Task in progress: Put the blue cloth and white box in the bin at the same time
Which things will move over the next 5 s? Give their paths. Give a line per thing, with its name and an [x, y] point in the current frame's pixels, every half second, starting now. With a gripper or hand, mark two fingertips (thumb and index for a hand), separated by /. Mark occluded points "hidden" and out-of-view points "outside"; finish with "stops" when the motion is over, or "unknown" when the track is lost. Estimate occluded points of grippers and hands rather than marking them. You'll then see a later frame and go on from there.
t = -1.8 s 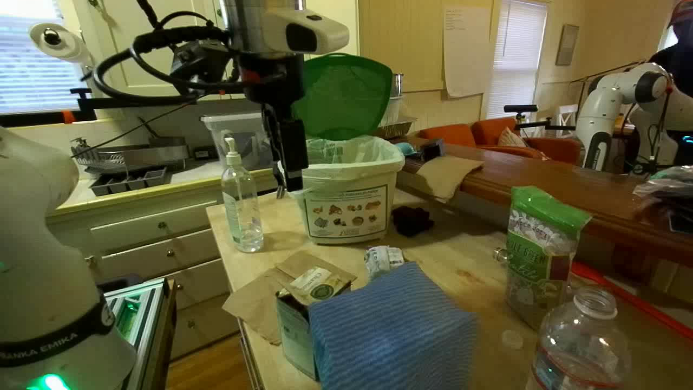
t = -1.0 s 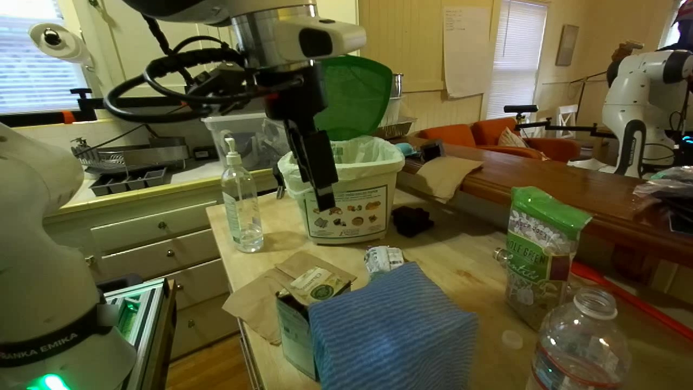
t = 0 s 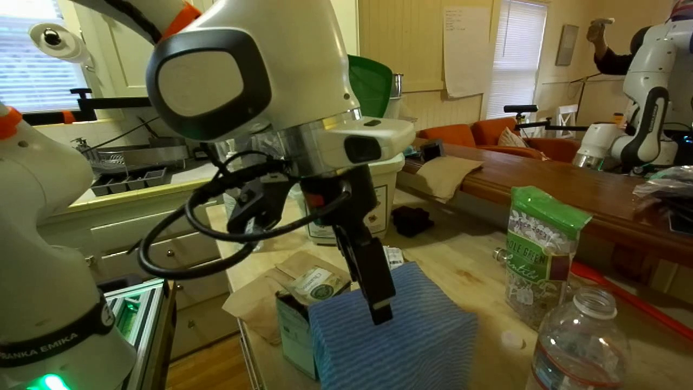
blue striped cloth: [392, 336] [391, 342] [387, 340] [358, 324] [329, 308] [309, 302] [314, 317] [322, 322] [322, 321] stops
wooden bowl: hidden hidden hidden hidden hidden hidden hidden hidden [499, 154] [493, 136] [491, 115]
human hand: [599, 22]/[592, 26] [622, 103]/[615, 106] [617, 82]/[611, 87] [607, 64]/[600, 68] [596, 46]/[589, 49] [589, 34]/[581, 37] [613, 81]/[605, 86] [598, 63]/[591, 68] [586, 44]/[578, 48] [580, 33]/[572, 38] outside
gripper: [383, 317]/[360, 279] [377, 330]/[367, 311] [369, 307]/[368, 306] [351, 239]/[351, 239] [309, 223]/[308, 223] [274, 245]/[274, 245] [272, 270]/[272, 269] [286, 282]/[284, 279] [289, 280]/[280, 267] [301, 264]/[277, 238] [307, 249]/[282, 223]

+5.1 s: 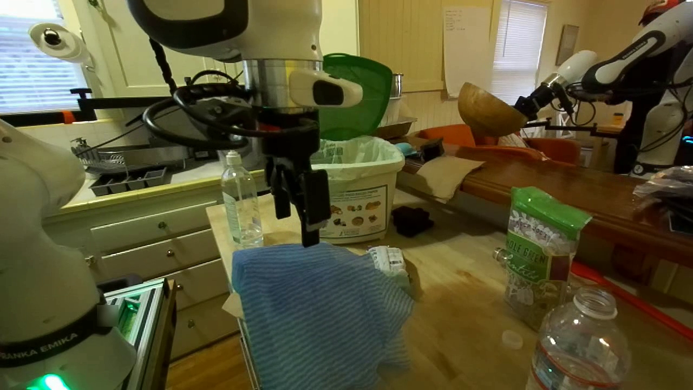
blue striped cloth: [319, 316] [320, 317] [321, 322] [322, 326] [323, 327] [322, 325] [322, 325] [324, 327] stops
wooden bowl: [491, 112] [492, 113] [492, 113] [492, 113] [493, 116] [499, 131] [507, 132] [510, 128] [513, 135] hidden hidden
human hand: outside [606, 96]/[597, 101] [613, 91]/[605, 95] [616, 88]/[609, 93] [613, 90]/[605, 95] outside [619, 85]/[613, 89] [617, 84]/[610, 88] [617, 75]/[610, 79] [610, 71]/[603, 76] [604, 67]/[596, 72]
gripper: [310, 246]/[284, 220] [318, 257]/[289, 230] [326, 283]/[294, 255] [328, 300]/[295, 270] [331, 304]/[297, 274] [337, 291]/[301, 265] [336, 293]/[298, 270] [345, 295]/[306, 275] [342, 311]/[304, 287] [333, 322]/[308, 303] [333, 322]/[308, 301]

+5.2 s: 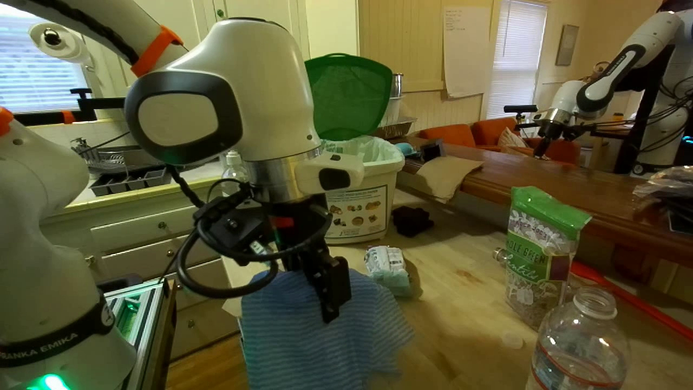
blue striped cloth: [324, 331] [333, 324] [344, 291] [355, 256] [366, 221] [376, 190] [381, 165] [378, 143] [369, 129] [356, 122] [342, 122]
white box with green print: hidden hidden hidden hidden hidden hidden hidden [372, 141] [365, 134] [354, 126] [341, 126]
wooden bowl: hidden [539, 163] [537, 164] [535, 165] [533, 159] [534, 131] [534, 122] [529, 112] [517, 94] [516, 77] [517, 81]
human hand: [602, 65]/[594, 70] outside outside outside [575, 52]/[567, 58] outside [600, 101]/[592, 106] outside outside [590, 91]/[583, 95] [592, 90]/[585, 94]
gripper: [333, 319]/[311, 302] [340, 309]/[318, 294] [355, 276]/[331, 265] [369, 232]/[339, 226] [377, 198]/[347, 197] [390, 167]/[357, 172] [392, 146]/[362, 154] [391, 127]/[362, 136] [383, 115]/[355, 126] [370, 108]/[346, 118] [354, 108]/[330, 117]

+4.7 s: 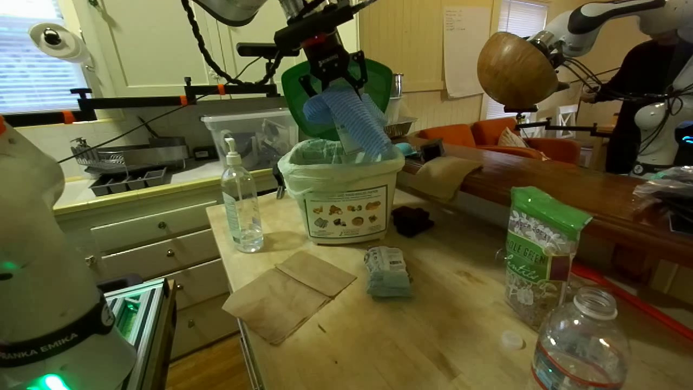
blue striped cloth: [349, 120] [336, 123] [332, 136] [335, 140] [336, 136] [335, 135] [335, 139] [338, 140] [342, 141] [352, 146] [360, 151]
white box with green print: [348, 124] [335, 128] [329, 140] [329, 144] [329, 143] [326, 142] [324, 145] [328, 149] [331, 153] [340, 162] [346, 169]
wooden bowl: [515, 70] [517, 91] [515, 90] [511, 81] [510, 96] [510, 95] [510, 95] [510, 95] [510, 95] [507, 115] [503, 126]
human hand: [590, 91]/[583, 95] [594, 89]/[587, 93] [598, 88]/[590, 92] [600, 87]/[592, 91] [585, 87]/[577, 91] [588, 89]/[581, 94] [590, 91]/[583, 96] [598, 90]/[591, 95] [606, 90]/[600, 94] [594, 81]/[587, 85] [585, 74]/[578, 78]
gripper: [362, 107]/[338, 117] [348, 113]/[325, 121] [340, 129]/[318, 137] [337, 133]/[316, 141] [335, 133]/[316, 141] [331, 130]/[315, 138] [329, 133]/[311, 142] [335, 130]/[308, 145] [342, 126]/[315, 142] [359, 125]/[335, 142] [367, 123]/[340, 143]

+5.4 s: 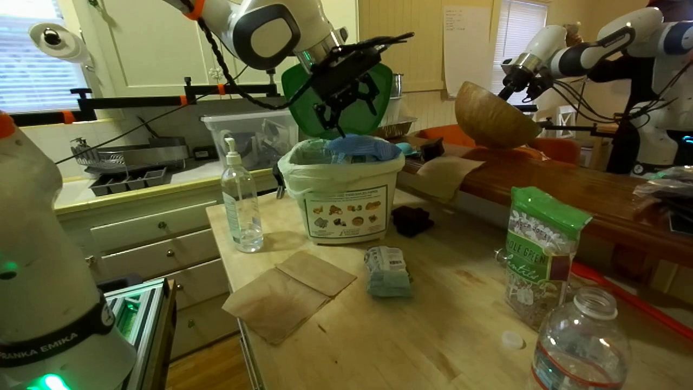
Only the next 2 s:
human hand: outside outside [619, 91]/[612, 96] [631, 111]/[623, 115] [636, 83]/[629, 87]
gripper: [373, 115]/[345, 136] [377, 99]/[343, 119] [365, 90]/[325, 104] [359, 100]/[323, 106] [324, 153]/[303, 144]

